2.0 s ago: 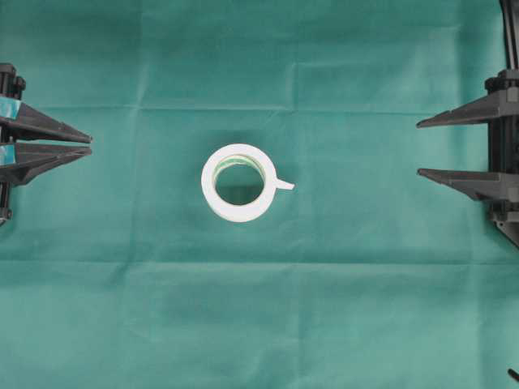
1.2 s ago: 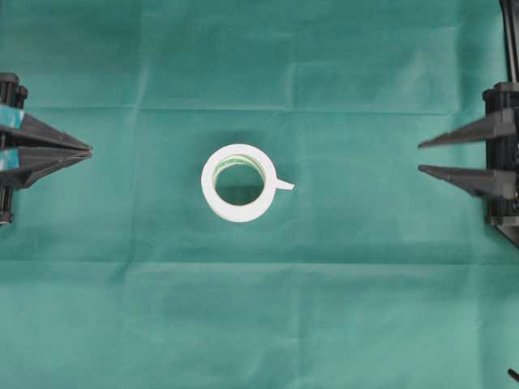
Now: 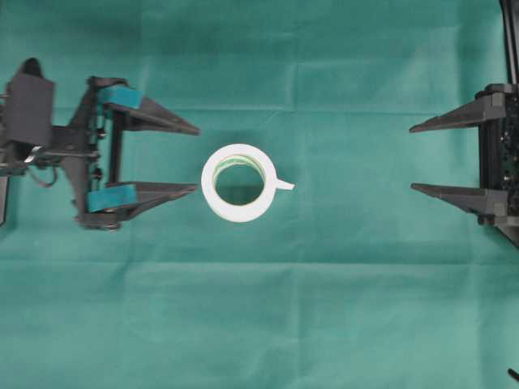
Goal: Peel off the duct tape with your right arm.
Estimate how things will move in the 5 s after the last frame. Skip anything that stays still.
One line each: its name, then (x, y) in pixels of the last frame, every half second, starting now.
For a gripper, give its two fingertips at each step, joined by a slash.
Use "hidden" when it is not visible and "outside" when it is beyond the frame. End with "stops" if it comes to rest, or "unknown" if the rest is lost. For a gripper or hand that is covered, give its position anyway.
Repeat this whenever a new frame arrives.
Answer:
white duct tape roll: (238, 182) (238, 182) (238, 182) (238, 182) (238, 182) (238, 182) (238, 182) (234, 182) (242, 182) (252, 172) (254, 162)
robot's left gripper: (200, 129)/(195, 199) (245, 140)/(243, 207) (240, 163)/(236, 226) (244, 178)/(239, 238) (248, 186)/(244, 242) (249, 192)/(246, 244) (246, 198)/(244, 239) (245, 214)/(244, 225) (253, 216)/(251, 228) (269, 209)/(267, 222) (270, 198)/(268, 211)
robot's right gripper: (417, 193)/(411, 129) (417, 193)/(411, 129) (417, 193)/(411, 129) (417, 193)/(411, 129) (417, 193)/(411, 129) (417, 193)/(411, 130) (417, 194)/(411, 131) (416, 193)/(410, 130) (416, 194)/(410, 133) (411, 197)/(405, 137) (375, 200)/(370, 142)

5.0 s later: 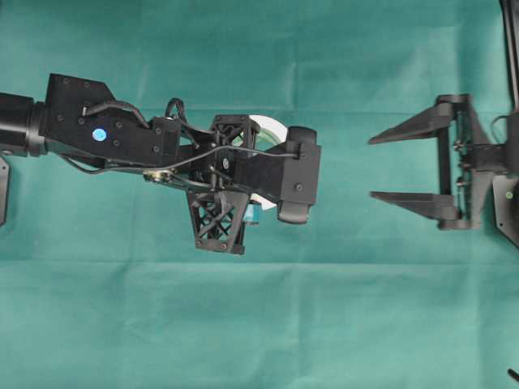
white duct tape roll: (254, 162) (254, 162) (254, 162) (252, 165) (248, 173) (247, 175) (247, 173) (247, 170) (247, 169) (250, 186) (259, 228)
robot's left gripper: (270, 198)/(268, 211) (270, 197)/(268, 210) (270, 197)/(268, 210) (270, 201)/(268, 213) (264, 207)/(261, 220) (262, 212)/(260, 225) (262, 212)/(260, 225) (263, 210)/(260, 223) (263, 210)/(261, 222) (262, 220)/(259, 233) (257, 269)/(252, 282)
robot's right gripper: (375, 200)/(370, 142) (316, 199)/(313, 142) (304, 193)/(303, 137) (300, 182)/(300, 134) (303, 176)/(304, 130) (299, 179)/(300, 133) (293, 175)/(293, 151) (297, 165)/(297, 164) (297, 165)/(297, 165) (297, 165)/(297, 164) (299, 151)/(299, 151)

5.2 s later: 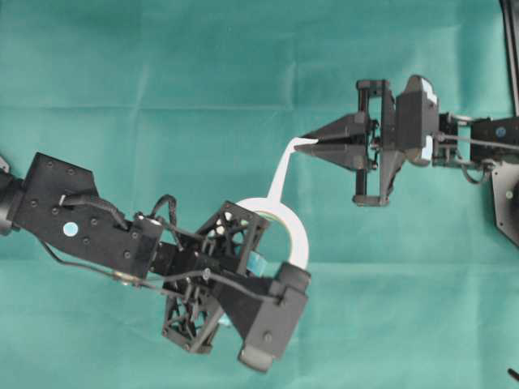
white duct tape roll: (263, 244) (291, 285) (298, 290) (306, 296) (311, 304) (316, 313) (315, 329) (303, 357) (284, 353) (272, 267) (244, 154)
robot's left gripper: (261, 290)/(255, 303) (276, 332)/(267, 344) (290, 342)/(280, 354) (291, 343)/(281, 355) (291, 348)/(281, 359) (297, 365)/(285, 375) (294, 373)/(282, 383) (286, 385)/outside outside (262, 319)/(252, 331) (234, 186)/(230, 202)
robot's right gripper: (298, 145)/(298, 145) (291, 128)/(291, 127) (283, 126)/(283, 126) (284, 127)/(284, 127) (284, 129)/(284, 129) (284, 132)/(284, 132) (284, 132)/(284, 132) (286, 131)/(287, 122) (295, 135)/(303, 97) (310, 147)/(317, 108) (313, 154)/(319, 115)

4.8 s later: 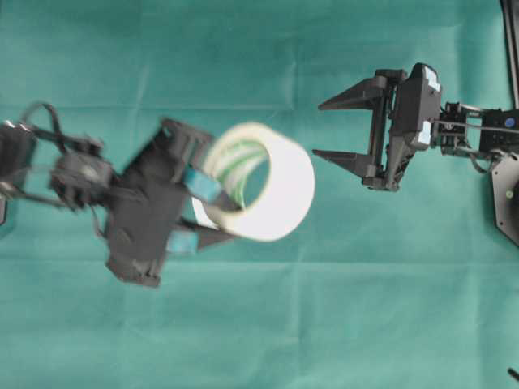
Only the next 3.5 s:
white duct tape roll: (257, 182) (221, 107) (227, 92) (253, 105) (282, 124) (302, 142) (320, 146) (336, 151)
robot's left gripper: (250, 222)/(244, 237) (218, 150)/(216, 166) (222, 125)/(221, 141) (250, 137)/(249, 152) (285, 164)/(283, 178) (303, 174)/(301, 187) (314, 178)/(313, 191) (339, 180)/(338, 192)
robot's right gripper: (313, 153)/(319, 113) (315, 156)/(320, 116) (318, 158)/(323, 119) (320, 164)/(324, 125) (330, 166)/(334, 127) (355, 165)/(359, 125) (383, 162)/(386, 119) (402, 162)/(404, 119)

